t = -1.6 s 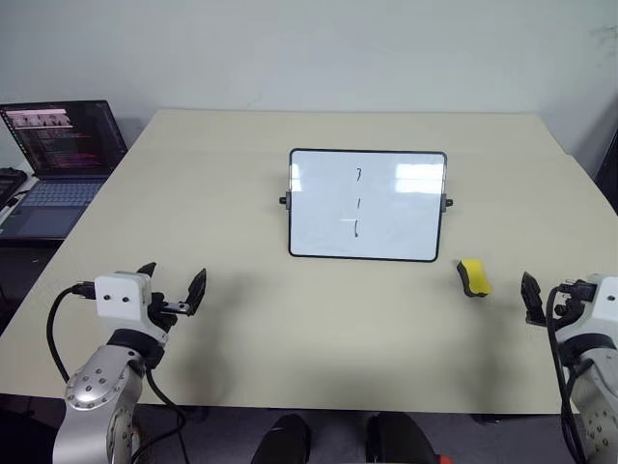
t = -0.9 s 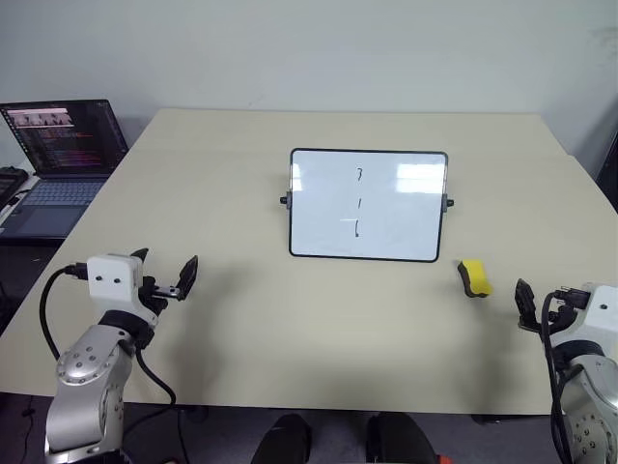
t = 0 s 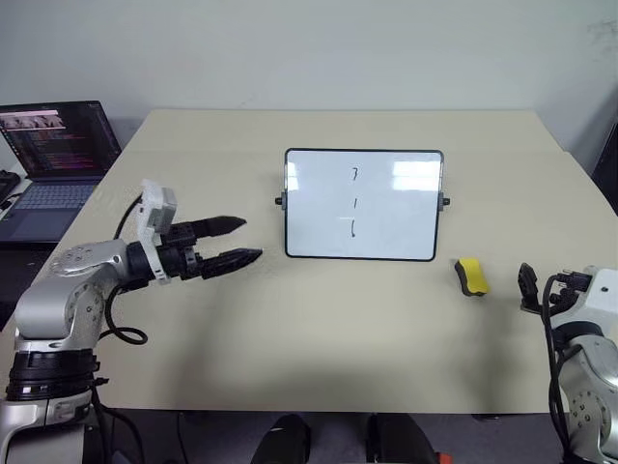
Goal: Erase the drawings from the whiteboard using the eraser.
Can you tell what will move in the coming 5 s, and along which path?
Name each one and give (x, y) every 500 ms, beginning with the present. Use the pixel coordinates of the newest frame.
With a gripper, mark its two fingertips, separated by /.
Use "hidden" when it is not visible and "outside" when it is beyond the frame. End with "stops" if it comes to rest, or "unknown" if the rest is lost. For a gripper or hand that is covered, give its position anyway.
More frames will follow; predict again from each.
yellow and black eraser: (470, 276) (470, 276) (470, 276) (470, 276) (470, 276) (470, 276) (470, 276) (470, 275) (466, 273) (464, 261) (449, 211)
left gripper: (246, 221)/(263, 251) (266, 224)/(276, 258) (282, 226)/(287, 263) (286, 227)/(289, 265) (284, 226)/(287, 264) (282, 226)/(286, 265) (281, 225)/(285, 264) (281, 225)/(285, 264) (281, 223)/(284, 262) (281, 222)/(284, 261) (281, 219)/(286, 257)
right gripper: (523, 263)/(576, 274) (523, 255)/(574, 264) (514, 248)/(564, 255) (473, 248)/(523, 250) (452, 261)/(502, 259) (450, 265)/(498, 262) (447, 265)/(494, 263) (442, 264)/(486, 261) (447, 265)/(479, 263) (451, 255)/(474, 253) (436, 207)/(459, 203)

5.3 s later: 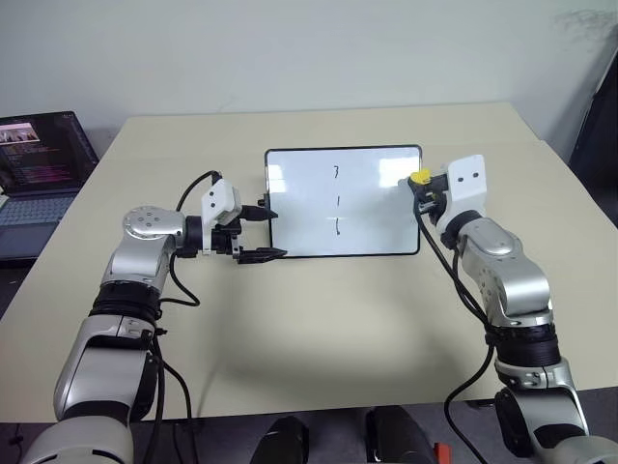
yellow and black eraser: (424, 188) (403, 168) (395, 161) (384, 159) (375, 155) (365, 160) (359, 163) (358, 164) (356, 165) (341, 170) (348, 179)
left gripper: (278, 215)/(288, 251) (291, 194)/(314, 226) (283, 194)/(311, 221) (272, 192)/(306, 217) (271, 194)/(305, 219) (271, 194)/(304, 218) stops
right gripper: (411, 185)/(435, 179) (388, 165)/(413, 160) (380, 158)/(405, 152) (370, 157)/(395, 150) (359, 153)/(384, 146) (352, 162)/(374, 152) (346, 166)/(368, 155) (345, 167)/(367, 157) (344, 167)/(365, 158) (329, 174)/(350, 162) (337, 184)/(357, 172)

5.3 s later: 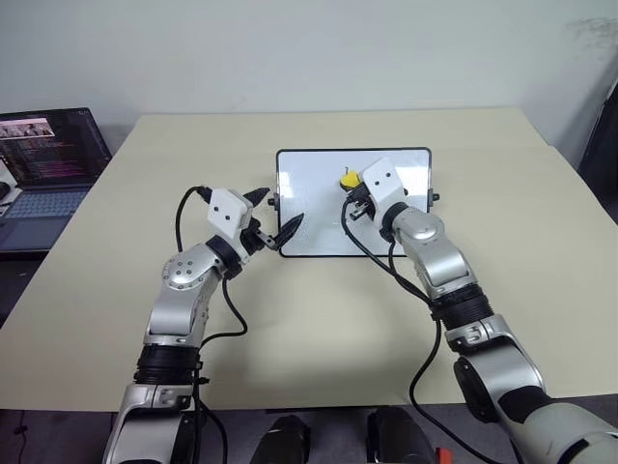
yellow and black eraser: (355, 186) (364, 182) (350, 170) (346, 175) (357, 181) (363, 177) (358, 166) (360, 172) (363, 177) (371, 183) (377, 188)
right gripper: (345, 190)/(364, 179) (353, 187)/(373, 176) (339, 175)/(359, 163) (334, 179)/(355, 167) (346, 185)/(366, 173) (352, 181)/(371, 169) (346, 169)/(366, 158) (348, 175)/(368, 164) (352, 181)/(372, 170) (360, 187)/(380, 175) (365, 190)/(386, 179)

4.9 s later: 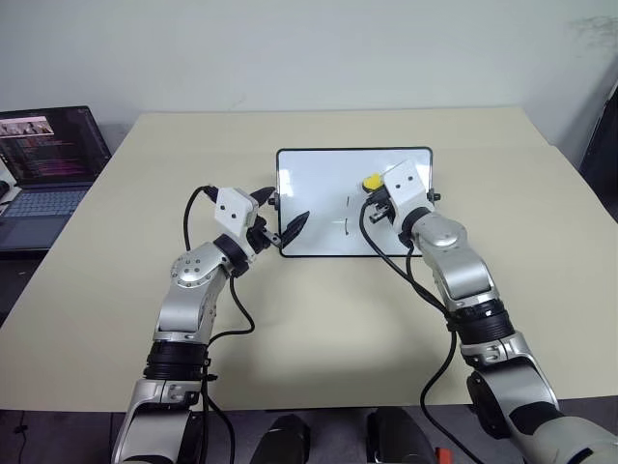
yellow and black eraser: (378, 188) (375, 184) (397, 191) (411, 197) (402, 195) (364, 193) (349, 191) (351, 197) (361, 212) (368, 213) (406, 213)
left gripper: (276, 188)/(310, 211) (277, 188)/(312, 213) (278, 190)/(312, 214) (279, 192)/(312, 217) (279, 194)/(312, 218) (276, 199)/(311, 224) (274, 201)/(309, 225) (274, 203)/(309, 227) stops
right gripper: (366, 192)/(386, 181) (360, 181)/(384, 174) (382, 187)/(407, 181) (396, 191)/(422, 187) (387, 191)/(412, 186) (352, 195)/(373, 185) (337, 195)/(357, 184) (339, 200)/(360, 189) (351, 217)/(370, 205) (357, 218)/(378, 206) (392, 211)/(416, 205)

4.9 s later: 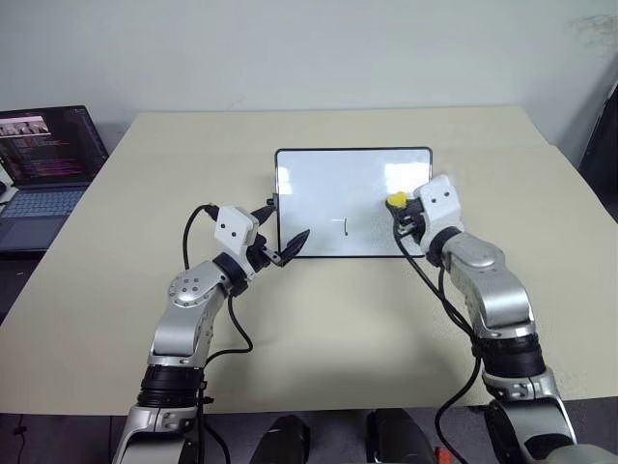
yellow and black eraser: (402, 208) (424, 232) (425, 232) (378, 207) (352, 211) (356, 218) (360, 232) (363, 242) (384, 237) (415, 225) (437, 222)
left gripper: (276, 206)/(310, 229) (282, 204)/(315, 227) (284, 204)/(317, 227) (288, 215)/(320, 238) (287, 218)/(320, 241) (283, 218)/(316, 241) (276, 218)/(311, 241) (270, 219)/(305, 241) (276, 217)/(310, 240) (288, 213)/(320, 236) (307, 215)/(336, 241)
right gripper: (388, 207)/(411, 200) (409, 225)/(435, 222) (410, 225)/(436, 222) (363, 206)/(386, 198) (340, 213)/(360, 202) (346, 223)/(365, 212) (350, 239)/(368, 225) (354, 249)/(371, 235) (373, 241)/(392, 229) (400, 221)/(424, 215) (423, 217)/(448, 213)

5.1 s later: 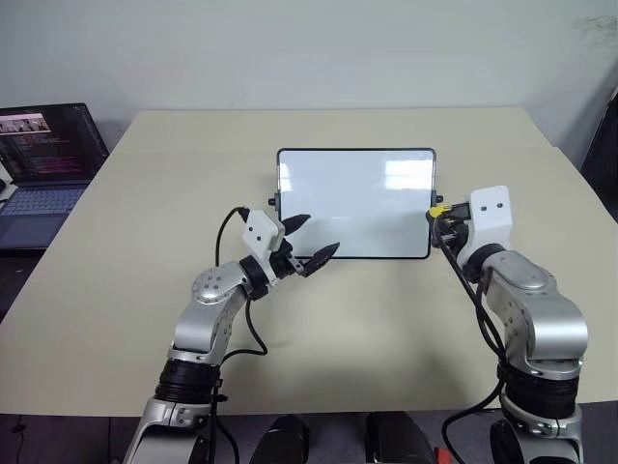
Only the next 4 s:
yellow and black eraser: (441, 222) (470, 262) (472, 272) (471, 272) (470, 275) stops
left gripper: (311, 216)/(340, 243) (346, 262)/(361, 301) (344, 277)/(355, 319) (341, 279)/(351, 320) (339, 280)/(349, 322) (339, 281)/(348, 324) (330, 271)/(342, 311) (281, 229)/(312, 255) (225, 247)/(269, 255)
right gripper: (428, 217)/(452, 214) (458, 254)/(482, 252) (460, 263)/(484, 261) (458, 263)/(482, 261) (455, 265)/(484, 263) (450, 267)/(490, 265) (450, 260)/(498, 259) (473, 233)/(522, 237) (513, 252)/(563, 260)

